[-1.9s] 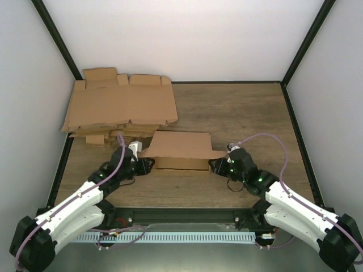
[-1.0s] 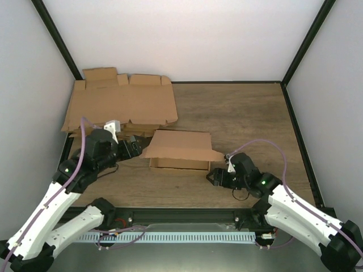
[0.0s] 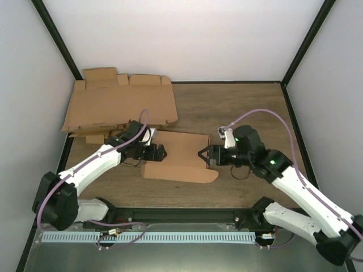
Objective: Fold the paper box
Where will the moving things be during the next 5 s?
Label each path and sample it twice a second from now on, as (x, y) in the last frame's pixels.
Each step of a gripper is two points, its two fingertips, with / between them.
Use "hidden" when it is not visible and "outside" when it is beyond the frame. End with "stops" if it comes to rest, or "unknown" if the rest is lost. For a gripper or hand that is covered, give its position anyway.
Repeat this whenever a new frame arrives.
brown cardboard box: (179, 156) (179, 157) (180, 157) (182, 156) (189, 151) (196, 144) (200, 138) (201, 137) (201, 137) (197, 146) (195, 158)
robot's left gripper: (150, 154)/(166, 155) (146, 152)/(163, 152) (148, 157)/(157, 156) (150, 159)/(157, 157) (160, 155)/(166, 153) (170, 137)/(177, 135) (162, 133)/(175, 133) (164, 147)/(177, 152) (164, 149)/(177, 155) (165, 151)/(177, 157) (167, 154)/(178, 160)
robot's right gripper: (199, 154)/(212, 154) (203, 165)/(213, 167) (203, 166)/(207, 167) (204, 169)/(210, 170) (211, 158)/(217, 160) (218, 146)/(225, 149) (216, 131)/(230, 134) (201, 114)/(215, 115) (198, 106)/(208, 104) (196, 125)/(201, 123) (197, 135)/(200, 134)

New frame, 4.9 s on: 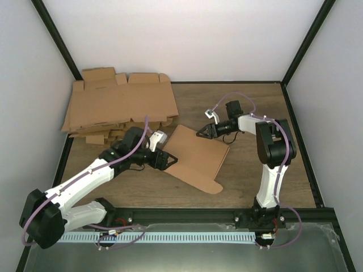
brown cardboard box: (195, 158) (195, 157) (199, 143) (203, 137) (202, 140) (199, 150) (199, 148) (200, 144) stops
robot's left gripper: (166, 154)/(178, 160) (171, 162)/(181, 169) (178, 166)/(188, 173) (192, 145)/(203, 150) (200, 142)/(210, 148) (185, 160)/(195, 167) (188, 156)/(198, 163) (185, 152)/(197, 160) (145, 113)/(164, 119) (155, 117)/(166, 122) (162, 120)/(170, 126)
robot's right gripper: (197, 134)/(200, 133) (199, 133)/(200, 133) (205, 129)/(205, 129) (205, 130)/(205, 130) (197, 136)/(197, 137) (192, 139)/(192, 139) (200, 121)/(201, 121) (208, 104)/(216, 101) (190, 115)/(203, 102) (202, 132)/(218, 117) (213, 132)/(226, 126)

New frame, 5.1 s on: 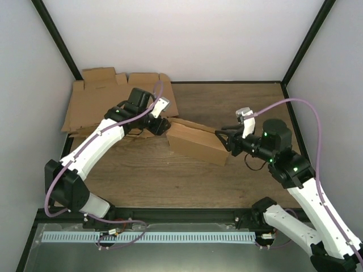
robot's left gripper: (162, 120)/(170, 126) (162, 121)/(167, 125) (166, 119)/(166, 119) (168, 121)/(168, 121) (169, 123)/(169, 123) (169, 128)/(169, 128) (170, 128)/(170, 128) stops
robot's right gripper: (216, 132)/(221, 129) (207, 140)/(207, 140) (203, 136)/(203, 136) (206, 136)/(206, 136) (207, 135)/(207, 135) (207, 135)/(207, 135) (207, 135)/(207, 135) (199, 139)/(199, 139) (185, 138)/(185, 138) (182, 133)/(182, 133) (182, 133)/(182, 133)

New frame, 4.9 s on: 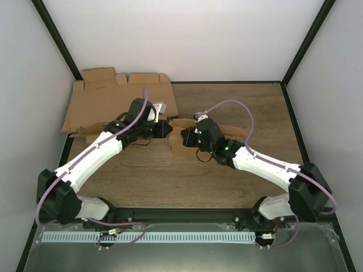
robot's left gripper: (172, 129)/(172, 129) (168, 133)/(171, 133) (162, 132)/(173, 133) (169, 128)/(173, 128) (171, 129)/(171, 129) stops
robot's right gripper: (182, 133)/(182, 133) (182, 132)/(182, 132) (182, 132)/(182, 132) (182, 132)/(182, 132) (182, 132)/(182, 132) (182, 132)/(182, 132) (182, 132)/(182, 132) (182, 132)/(182, 132) (196, 130)/(201, 128) (218, 133)/(236, 129) (228, 132)/(244, 129)

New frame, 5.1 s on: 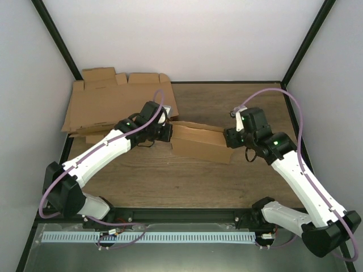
brown cardboard box: (201, 142) (196, 143) (184, 144) (185, 147) (186, 148) stops
robot's left gripper: (171, 132)/(171, 132) (166, 131)/(166, 131) (149, 139)/(149, 139) (153, 141)/(153, 141) stops
robot's right gripper: (224, 133)/(239, 129) (222, 135)/(228, 134) (201, 129)/(209, 127) (206, 134)/(216, 130) (212, 140)/(226, 136) (216, 144)/(221, 143) (218, 146)/(218, 146) (218, 145)/(218, 145) (216, 144)/(216, 144) (215, 143)/(216, 144) (218, 147)/(218, 147)

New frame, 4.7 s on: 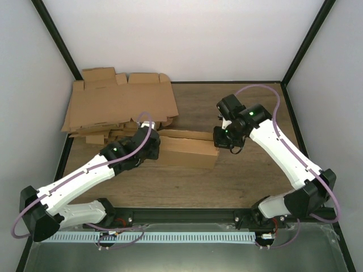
robot's left gripper: (154, 143)/(154, 143) (155, 143)/(155, 143) (155, 142)/(156, 142) (156, 142)/(156, 142) (156, 143)/(156, 143) (157, 143)/(157, 143) (158, 143)/(158, 143) (158, 143)/(158, 143) (156, 142)/(164, 143) (155, 139)/(162, 140) (153, 138)/(159, 139)
robot's right gripper: (217, 146)/(217, 146) (219, 147)/(219, 147) (221, 145)/(221, 145) (220, 146)/(220, 146) (220, 149)/(220, 149) (219, 151)/(224, 151) (223, 147)/(223, 147) (223, 155)/(223, 155) stops

